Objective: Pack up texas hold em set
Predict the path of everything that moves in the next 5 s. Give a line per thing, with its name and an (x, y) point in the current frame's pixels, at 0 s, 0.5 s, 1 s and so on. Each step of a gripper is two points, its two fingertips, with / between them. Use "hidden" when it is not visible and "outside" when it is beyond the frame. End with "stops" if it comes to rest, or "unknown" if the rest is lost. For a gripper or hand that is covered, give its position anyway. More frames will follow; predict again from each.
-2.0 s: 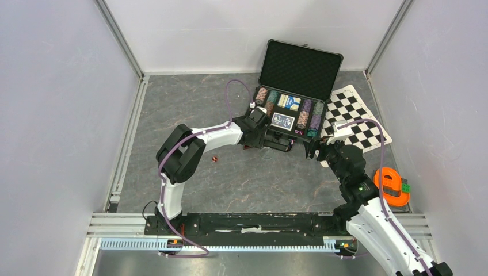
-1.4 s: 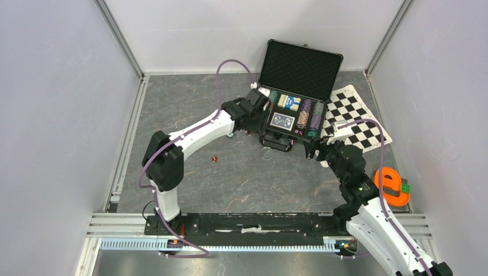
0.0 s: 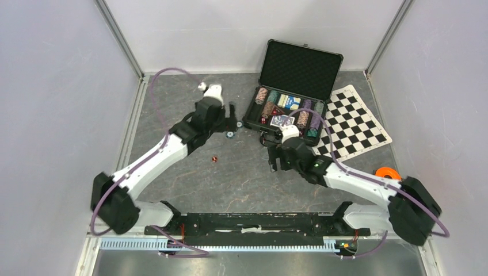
clear dealer button: (266, 153) hidden hidden hidden (263, 149) (271, 137) (287, 120) (291, 115) stops
robot's left gripper: (215, 120)/(236, 121) (195, 146)/(215, 144) (197, 154)/(217, 154) (198, 153)/(217, 152) (198, 153)/(217, 152) (198, 152)/(217, 152) (198, 153)/(218, 153) (199, 154)/(219, 153) (199, 154)/(219, 153) (201, 155)/(221, 155) (207, 146)/(227, 146)
robot's right gripper: (269, 161)/(288, 155) (256, 154)/(276, 152) (257, 155)/(276, 153) (259, 152)/(276, 153) (260, 151)/(273, 151) (268, 129)/(280, 128) (289, 117)/(301, 115) (289, 109)/(303, 107) (288, 112)/(306, 109) (286, 145)/(302, 138) (288, 153)/(304, 145)

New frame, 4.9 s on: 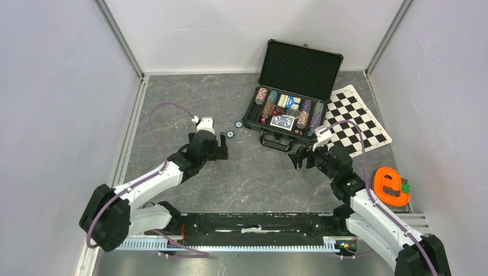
robot's left gripper: (206, 148)/(226, 148) (207, 140)/(227, 137) (218, 128)/(235, 128) (228, 122)/(242, 128) (235, 123)/(245, 131) (239, 125)/(243, 131) (236, 134)/(241, 141) (234, 121)/(245, 134) (238, 123)/(246, 134) stops

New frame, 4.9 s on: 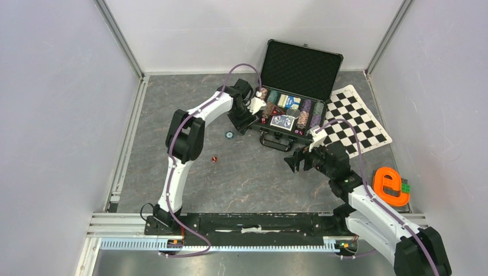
green poker chip: hidden hidden hidden hidden (236, 137) (236, 137) (235, 137) (235, 138) (236, 138) (245, 147) (262, 165)
robot's left gripper: (238, 126)/(244, 135) (239, 127)/(244, 134) (238, 129)/(241, 133) (231, 139)/(236, 146) (237, 131)/(245, 141) (234, 132)/(243, 142) (233, 135)/(241, 143) (233, 136)/(241, 144) (234, 136)/(239, 141) (239, 137)/(243, 141) (238, 138)/(251, 150)

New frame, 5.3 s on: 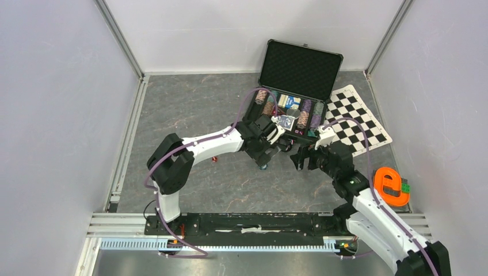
green poker chip: (262, 165) (262, 165) (262, 165) (262, 165) (262, 165) (262, 165) hidden hidden hidden hidden (293, 143)
robot's left gripper: (249, 148)/(262, 162) (258, 156)/(272, 169) (260, 162)/(271, 172) (260, 162)/(270, 171) (260, 162)/(270, 170) (261, 163)/(267, 169) (257, 165)/(262, 170) (261, 163)/(266, 169) (271, 164)/(274, 170) (274, 166)/(277, 173) (272, 157)/(283, 175)
robot's right gripper: (291, 155)/(308, 149) (308, 146)/(329, 144) (308, 148)/(328, 146) (307, 149)/(326, 147) (305, 150)/(325, 147) (305, 150)/(325, 147) (297, 163)/(310, 160) (279, 162)/(286, 161) (275, 162)/(279, 163) (275, 166)/(276, 166) (283, 154)/(283, 154)

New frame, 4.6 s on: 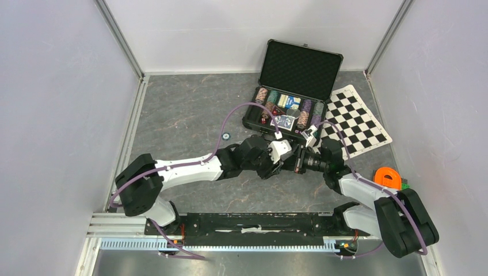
green poker chip: hidden (293, 143) hidden hidden hidden hidden hidden hidden (312, 131) stops
robot's left gripper: (275, 165)/(279, 172) (264, 154)/(277, 171) (238, 150)/(255, 162) (229, 149)/(248, 159) (228, 149)/(247, 159) (228, 149)/(247, 159) (228, 150)/(247, 160) (228, 149)/(246, 159) (215, 143)/(235, 146) (216, 137)/(236, 139) (219, 136)/(237, 140)
robot's right gripper: (276, 166)/(276, 166) (294, 139)/(294, 139) (301, 137)/(301, 137) (308, 135)/(308, 135) (312, 133)/(312, 133) (306, 135)/(310, 131) (310, 132)/(315, 127) (309, 131)/(315, 126) (301, 135)/(318, 128) (303, 139)/(324, 135) (298, 147)/(318, 141)

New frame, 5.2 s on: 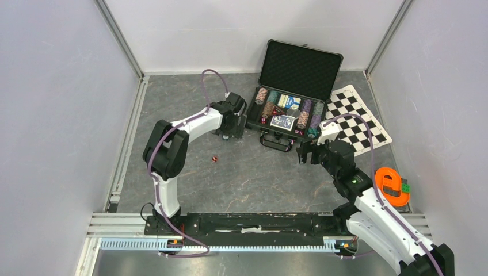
green poker chip: (226, 136) (226, 136) (226, 136) (226, 137) (225, 138) (234, 145) (254, 155) (265, 162) (271, 168) (293, 185) (294, 187)
robot's left gripper: (219, 134)/(236, 137) (219, 135)/(233, 137) (221, 135)/(232, 136) (222, 136)/(231, 137) (222, 137)/(230, 138) (230, 140)/(237, 141) (253, 156)/(258, 160) (259, 154)/(263, 159) (261, 155)/(264, 161) (259, 153)/(267, 165) (243, 144)/(260, 156)
robot's right gripper: (297, 147)/(317, 142) (295, 147)/(315, 142) (298, 147)/(317, 141) (299, 146)/(318, 141) (296, 148)/(316, 143) (286, 153)/(303, 148) (276, 146)/(284, 145) (268, 152)/(272, 152) (264, 156)/(267, 156) (271, 156)/(280, 155) (290, 185)/(307, 179)

